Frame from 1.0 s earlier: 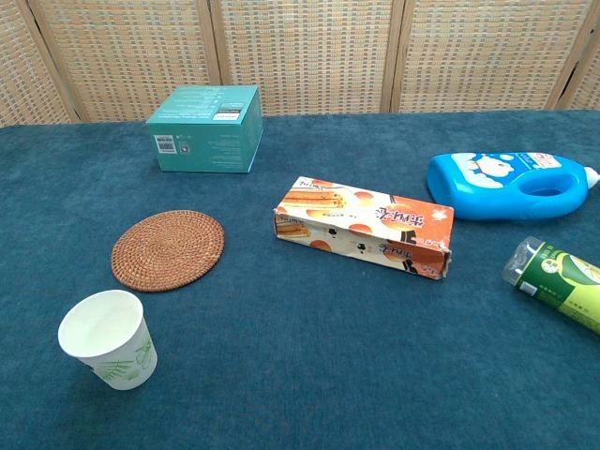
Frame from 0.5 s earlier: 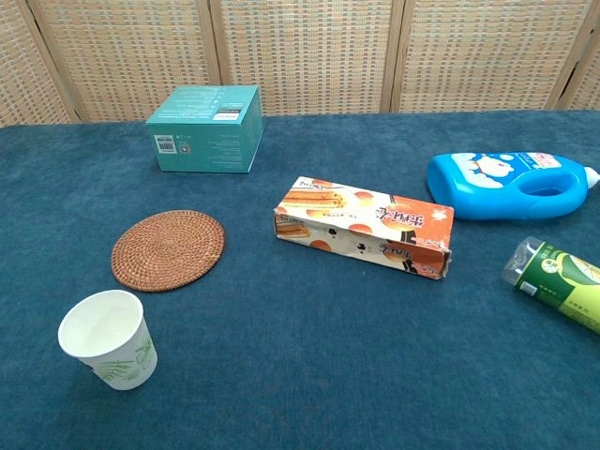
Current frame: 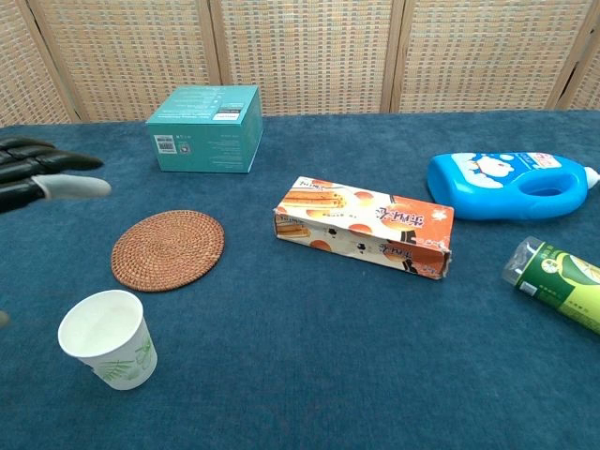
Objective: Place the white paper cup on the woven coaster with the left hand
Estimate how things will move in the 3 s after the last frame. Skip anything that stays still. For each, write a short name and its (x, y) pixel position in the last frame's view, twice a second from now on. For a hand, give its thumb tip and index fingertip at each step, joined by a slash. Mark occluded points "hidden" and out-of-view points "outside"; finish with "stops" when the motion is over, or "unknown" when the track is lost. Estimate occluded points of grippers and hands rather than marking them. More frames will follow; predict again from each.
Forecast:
white paper cup: (110, 339) (110, 339) (95, 331) (98, 238) (128, 202) (142, 212) (151, 217)
left robot hand: (7, 320)/(109, 189) (64, 361)/(177, 256) (86, 364)/(172, 291) (100, 263)/(158, 200) (134, 218)/(178, 166) (149, 226)/(190, 180) (152, 231)/(204, 162)

